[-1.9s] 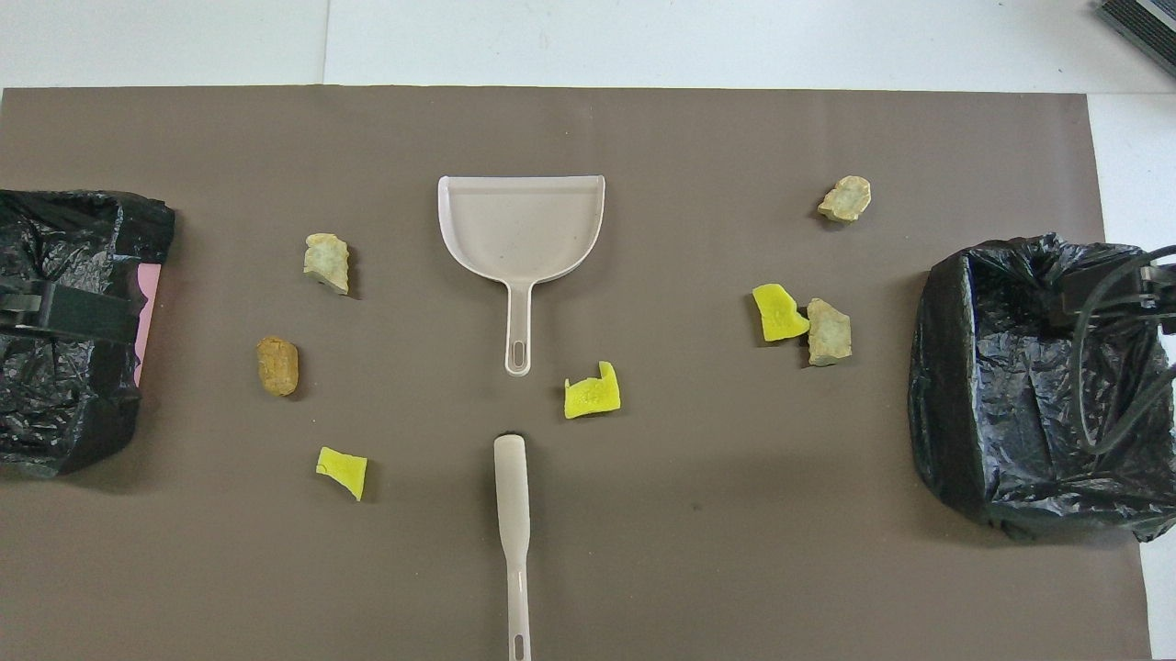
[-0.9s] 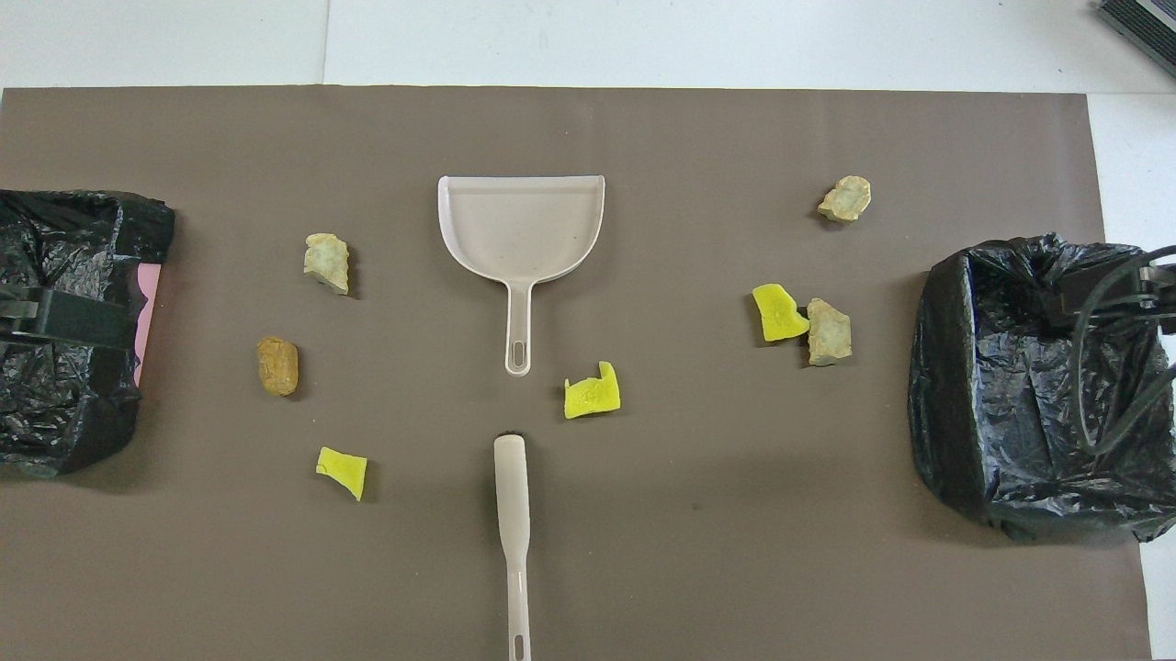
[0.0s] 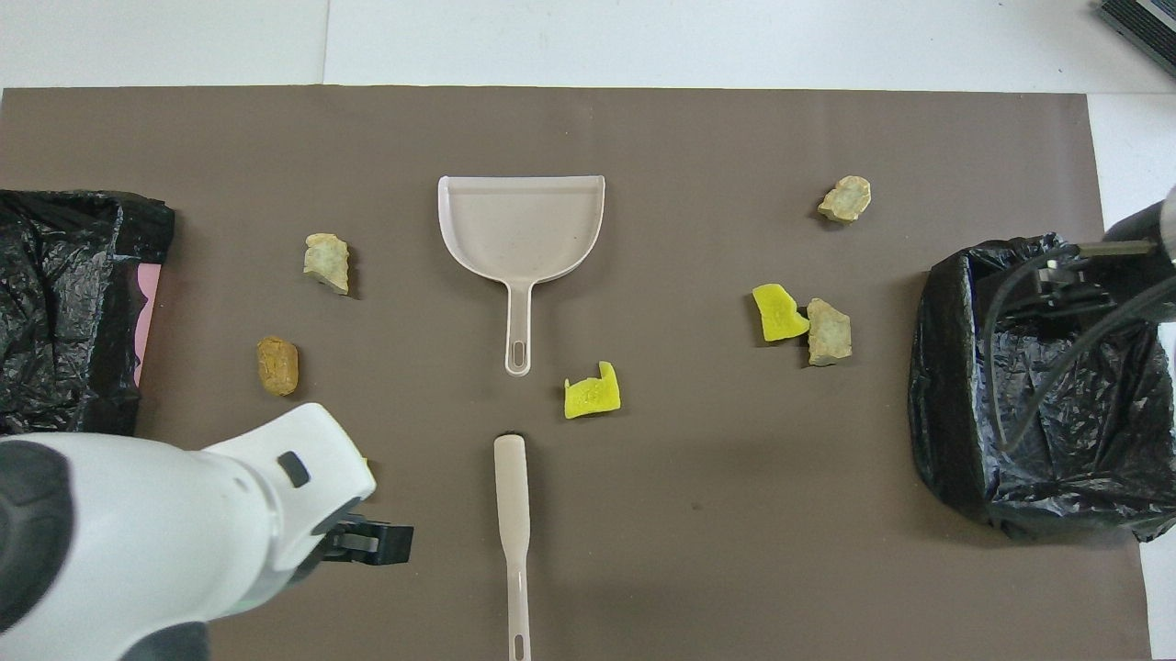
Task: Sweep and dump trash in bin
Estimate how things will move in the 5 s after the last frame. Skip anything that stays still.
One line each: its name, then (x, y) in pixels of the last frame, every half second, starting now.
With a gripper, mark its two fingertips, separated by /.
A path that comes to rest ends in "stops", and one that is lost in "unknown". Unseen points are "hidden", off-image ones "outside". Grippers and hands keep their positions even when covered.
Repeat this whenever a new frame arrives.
beige dustpan: (522, 242) (522, 242) (522, 242) (522, 242) (522, 242) (522, 242) (533, 241) (540, 231) (554, 255) (573, 313) (567, 338)
beige hand brush: (514, 543) (514, 543) (514, 543) (514, 543) (514, 541) (442, 527) (340, 534) (300, 555) (344, 509) (371, 431) (362, 363)
robot's left gripper: (386, 534)/(288, 521) (515, 570)/(433, 562) (554, 613)/(482, 605) (539, 616)/(490, 610) (525, 615)/(505, 613) (457, 595)/(435, 597) (391, 589)/(370, 603) (373, 579)/(359, 600) (431, 510)/(426, 531) (462, 428)/(460, 449) (468, 363)/(464, 384)
robot's right gripper: (1076, 313)/(977, 313) (923, 285)/(830, 290) (739, 300)/(654, 306) (631, 306)/(557, 306) (578, 326)/(508, 321) (563, 322)/(505, 317) (541, 316)/(518, 315) (574, 304)/(550, 309) (633, 299)/(616, 317) (668, 317)/(661, 340) (654, 332)/(651, 355)

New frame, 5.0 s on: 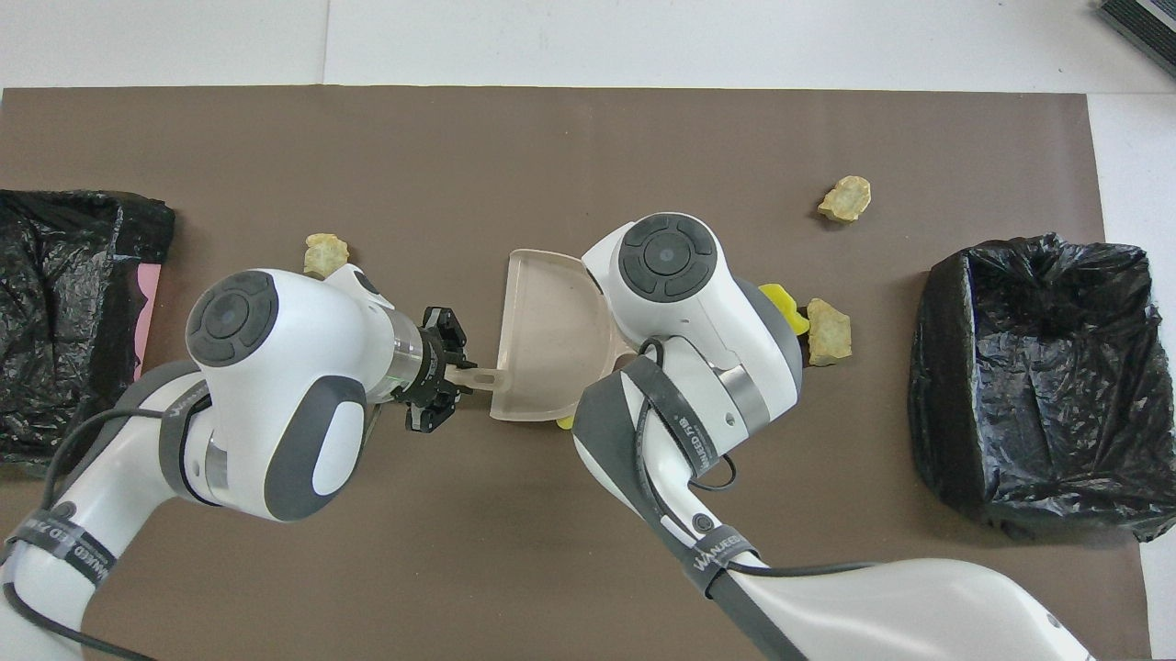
beige dustpan: (568, 338) (561, 351) (557, 376) (554, 383) (553, 388) stops
beige hand brush: (364, 364) (327, 343) (271, 336) (242, 366) (252, 380) (319, 376) (418, 394) (471, 391) (418, 336) (300, 255) (260, 257)
brown nugget: hidden hidden hidden hidden (299, 360) (360, 353) (462, 378) (520, 399) (536, 406) stops
yellow sponge wedge: hidden hidden (331, 340) (325, 342) (338, 338) (389, 328) (494, 343) (553, 362) (566, 364) stops
robot's left gripper: (468, 366)/(465, 386) (414, 368)/(405, 387) (337, 383)/(320, 398) (255, 418)/(234, 426) (257, 452)/(236, 457) (322, 438)/(302, 438) (406, 456)/(387, 450) (475, 470)/(456, 464) (418, 415)/(398, 409) (272, 320)/(252, 311) (217, 309)/(201, 298)
robot's right gripper: (656, 332)/(652, 355) (650, 332)/(650, 356) (648, 352)/(649, 375) (648, 361)/(649, 384) (644, 364)/(645, 387) (645, 367)/(646, 390) (648, 371)/(648, 394) stops

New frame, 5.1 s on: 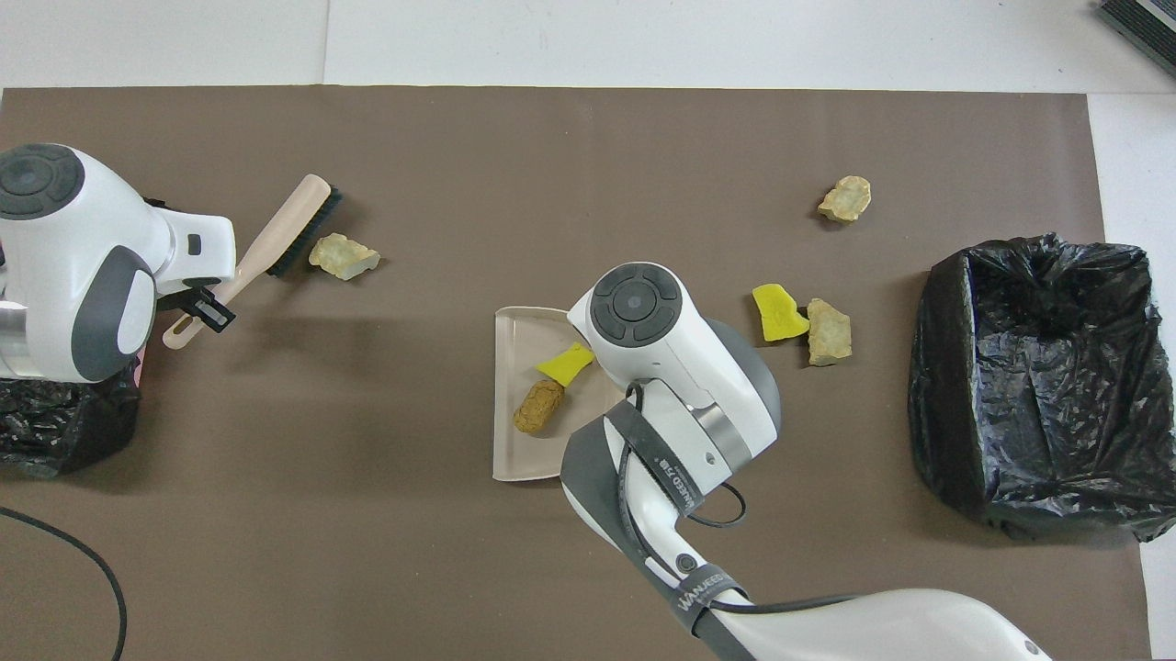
beige dustpan: (559, 393) (559, 393) (559, 393) (559, 393) (560, 390) (586, 367) (656, 332) (749, 300) (895, 287) (1055, 321) (1125, 361)
beige hand brush: (255, 257) (302, 310) (388, 357) (453, 387) (476, 393) (443, 391) (462, 431) (491, 482) (526, 536) (527, 542) (531, 546)
pale bread piece: (344, 257) (390, 286) (455, 328) (505, 354) (543, 355) (563, 326) (627, 291) (717, 259) (864, 249) (1015, 282) (1089, 324)
brown nugget: (536, 406) (536, 406) (536, 406) (537, 405) (542, 402) (567, 380) (632, 347) (722, 318) (871, 309) (1029, 341) (1103, 381)
yellow sponge wedge: (566, 364) (566, 364) (566, 364) (568, 364) (579, 362) (604, 341) (671, 305) (763, 273) (913, 260) (1068, 291) (1139, 337)
robot's left gripper: (218, 314)/(203, 302) (260, 364)/(247, 351) (354, 422)/(340, 409) (429, 450)/(413, 440) (461, 461)/(443, 452) (423, 455)/(402, 449) (432, 486)/(410, 485) (504, 556)/(483, 556) (540, 610)/(520, 611) stops
robot's right gripper: (656, 376)/(656, 399) (656, 376)/(656, 399) (658, 377)/(658, 400) (658, 377)/(658, 400) (661, 375)/(661, 398) (682, 356)/(681, 379) (739, 312)/(738, 337) (863, 278)/(867, 303) (1018, 263)/(1022, 289) outside outside

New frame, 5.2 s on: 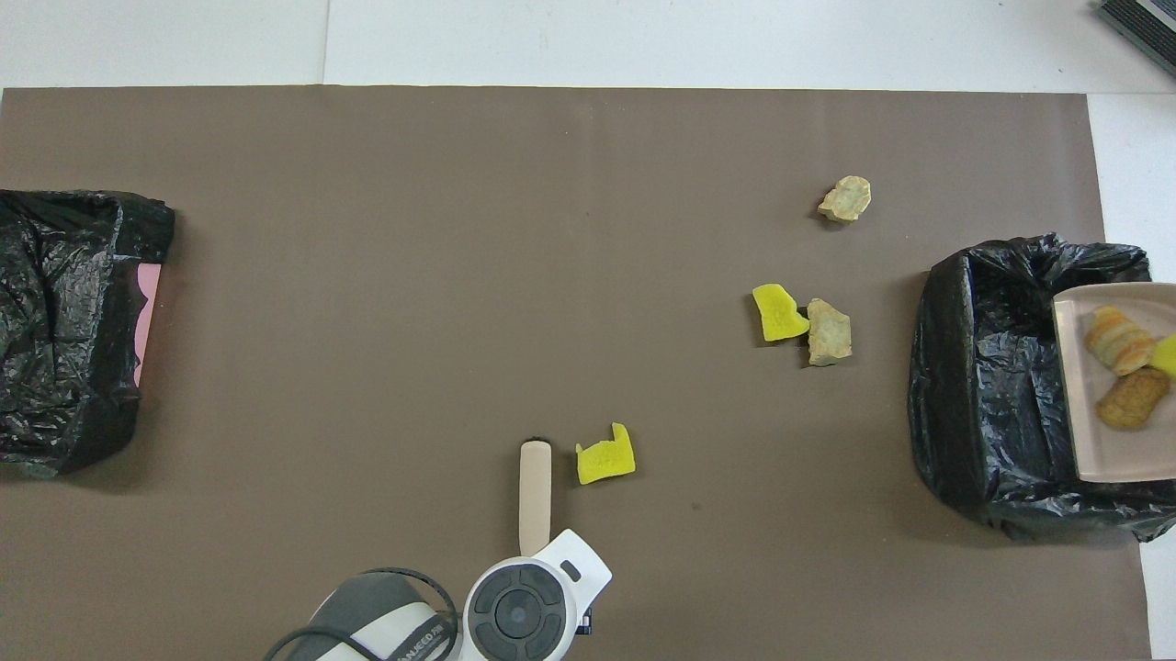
beige dustpan: (1154, 378) (1174, 396) (1174, 404) (1174, 405) (1125, 389) (974, 359) (815, 325) (713, 280) (642, 253) (594, 263) (562, 259)
pale bread piece: (1119, 342) (1009, 319) (1007, 319) (1007, 319) (1007, 319) hidden (1007, 319) hidden (1007, 319) stops
brown nugget: (1134, 398) (1045, 382) (997, 383) (1003, 384) (1005, 384) hidden hidden hidden (1005, 384) stops
yellow sponge wedge: (1169, 356) (1144, 360) (1117, 368) (1081, 383) (1097, 398) hidden hidden (1099, 398) stops
robot's left gripper: (545, 620)/(518, 620) (571, 597)/(498, 599) (505, 464)/(423, 462) (315, 385)/(221, 370) (140, 354)/(29, 326) (123, 336)/(11, 310) (101, 345)/outside (101, 346)/outside (79, 345)/outside stops
robot's right gripper: outside outside outside outside outside (1113, 340)/(1115, 369) (926, 345)/(919, 369) (777, 337)/(760, 355) (705, 345)/(680, 352) (605, 359)/(580, 359) (565, 338)/(533, 335)

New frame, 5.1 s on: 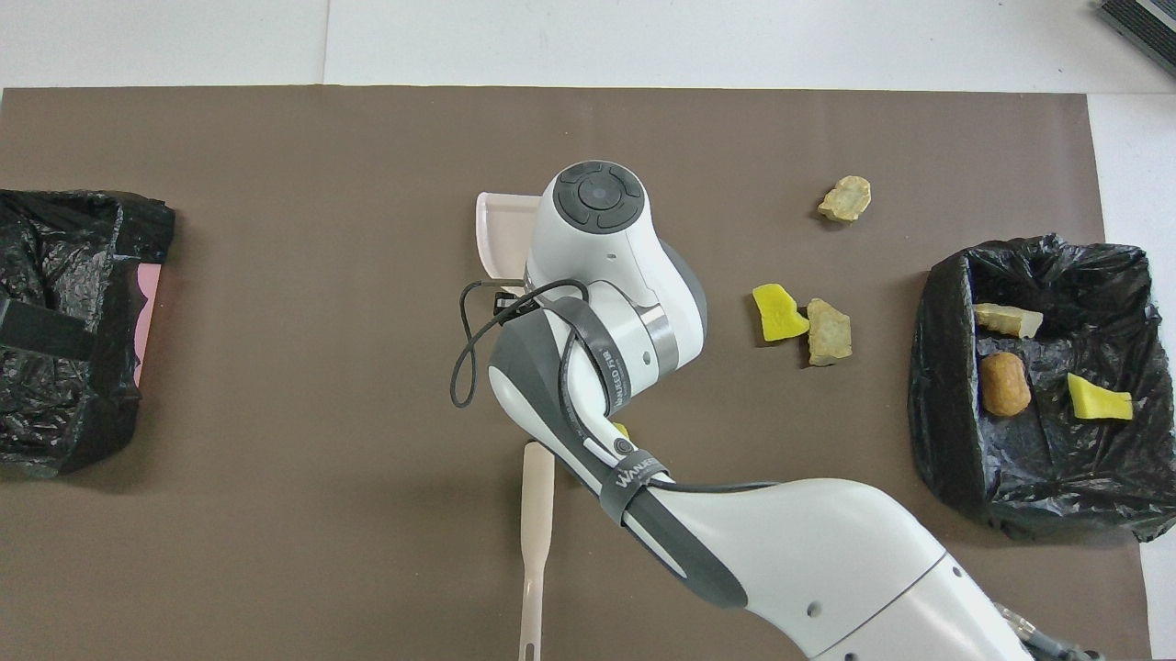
beige dustpan: (559, 259) (559, 259) (559, 259) (559, 259) (559, 259) (559, 259) (557, 258) (543, 252) (506, 265) (477, 313) (505, 348)
beige hand brush: (535, 547) (535, 547) (535, 547) (535, 547) (535, 547) (536, 546) (543, 539) (586, 515) (684, 464) (782, 387) (861, 308)
notched yellow-green sponge piece: (605, 455) (605, 455) hidden hidden (605, 455) (605, 455) (605, 455) (605, 455) hidden (716, 409) (718, 409)
robot's left gripper: (79, 345)/outside (80, 346)/outside (172, 323)/(63, 300) (363, 305)/(272, 286) (503, 319)/(424, 313) (580, 331)/(512, 333) (576, 343)/(527, 344) (551, 334)/(529, 333) (482, 355)/(459, 344) (364, 373)/(349, 352) (420, 401)/(409, 379)
robot's right gripper: (566, 336)/(528, 333) (612, 353)/(538, 347) (616, 439)/(537, 437) (600, 523)/(527, 518) (580, 590)/(513, 588) (560, 595)/(527, 594) (551, 586)/(531, 585) (589, 571)/(569, 568) (690, 507)/(669, 505) (796, 422)/(776, 422) (888, 340)/(867, 345)

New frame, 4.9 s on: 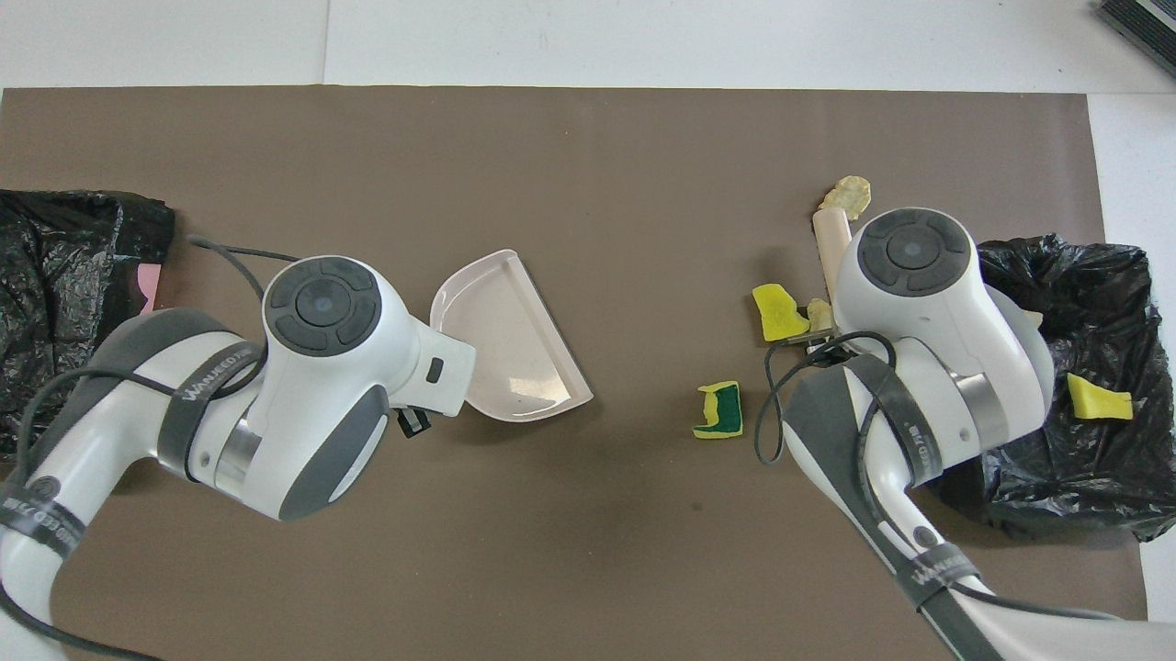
beige dustpan: (500, 345) (522, 359) (528, 367) (530, 377) (533, 378) (533, 378) (533, 378) (534, 379) (539, 381) stops
beige hand brush: (849, 321) (904, 258) (884, 253) (792, 296) (709, 347) (637, 398) (709, 364) (791, 336) (894, 350) (866, 401) (790, 415)
yellow sponge piece: (779, 312) (779, 312) (779, 312) (775, 312) hidden hidden hidden (757, 332) (757, 332) (741, 337) (698, 349)
pale bread piece: (845, 198) (846, 199) (839, 210) (745, 260) (665, 312) (585, 369) (538, 379) (499, 388) (503, 390) stops
pale angular bread chunk: (829, 332) (829, 332) (829, 332) hidden hidden (829, 332) hidden hidden (829, 332) (806, 336) (742, 347)
robot's left gripper: (405, 396)/(393, 374) (431, 408)/(421, 387) (433, 412)/(425, 391) (433, 424)/(426, 402) (436, 421)/(429, 399) (437, 420)/(430, 399) (437, 420)/(430, 399) (438, 421)/(431, 399) (442, 423)/(435, 401) stops
robot's right gripper: (868, 356)/(847, 360) (927, 282)/(907, 288) (905, 272)/(887, 280) (805, 319)/(788, 328) (738, 365)/(723, 376) (661, 428)/(646, 436) (664, 413)/(647, 420) (818, 375)/(800, 379) (927, 388)/(907, 391) (898, 434)/(879, 437) (785, 449)/(767, 452)

